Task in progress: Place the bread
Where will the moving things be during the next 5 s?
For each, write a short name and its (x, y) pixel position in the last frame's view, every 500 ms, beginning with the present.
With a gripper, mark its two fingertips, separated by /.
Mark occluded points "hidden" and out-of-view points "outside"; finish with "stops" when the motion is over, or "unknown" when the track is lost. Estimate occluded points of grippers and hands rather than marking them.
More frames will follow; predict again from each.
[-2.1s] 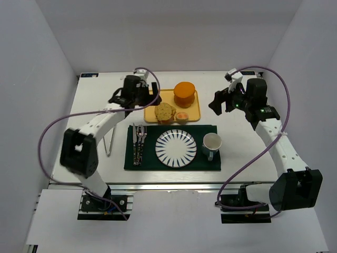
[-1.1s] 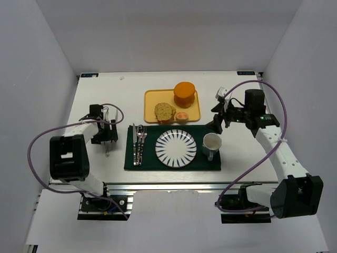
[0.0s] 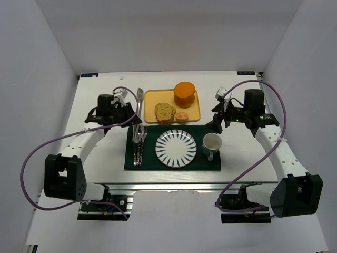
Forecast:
metal tongs: (138, 114) (146, 119) (146, 118) (145, 119) (146, 120) (148, 129) (151, 143) (150, 141) (146, 127) (145, 119) (147, 119)
speckled bread slice: (164, 112) (164, 112) (164, 112) (165, 112) (165, 112) (171, 122) (178, 140) (182, 149) stops
robot's left gripper: (137, 122)/(141, 121) (145, 123)/(149, 122) (141, 121)/(146, 120) (142, 125)/(147, 123) (146, 125)/(148, 125) (145, 128)/(146, 127) (152, 156)/(154, 156) (148, 145)/(153, 144) (139, 121)/(144, 119) (143, 124)/(148, 122) (147, 125)/(148, 125)

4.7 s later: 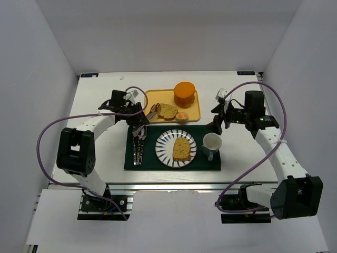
metal tongs: (147, 119) (147, 118) (143, 126) (145, 140) (147, 146) (154, 131) (162, 124) (165, 123) (166, 123) (156, 117) (142, 139)
speckled bread slice: (167, 112) (167, 110) (167, 110) (173, 129) (178, 145) stops
small round bun: (182, 118) (182, 118) (182, 118) (182, 118) (182, 118) (182, 118) (182, 118) (183, 117) (184, 117) (176, 105) (159, 124)
robot's left gripper: (145, 124)/(149, 123) (147, 125)/(149, 125) (141, 123)/(143, 122) (149, 157)/(151, 156) (145, 151)/(149, 149) (153, 133)/(158, 131) (160, 129)/(165, 126) (163, 129)/(168, 125) (166, 128)/(168, 126) (158, 121)/(160, 119) (142, 143)/(144, 142)

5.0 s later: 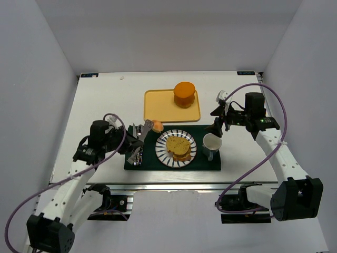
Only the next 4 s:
metal tongs: (141, 141) (140, 150) (140, 157) (141, 159) (141, 158) (138, 155) (131, 144) (117, 129) (112, 132)
small round bun: (157, 126) (157, 136) (158, 144) (160, 146) stops
robot's left gripper: (141, 145)/(143, 143) (142, 158)/(143, 156) (142, 162)/(144, 160) (142, 164)/(144, 162) (140, 166)/(145, 163) (135, 161)/(141, 157) (131, 154)/(134, 152) (116, 128)/(120, 127) (108, 137)/(118, 136)

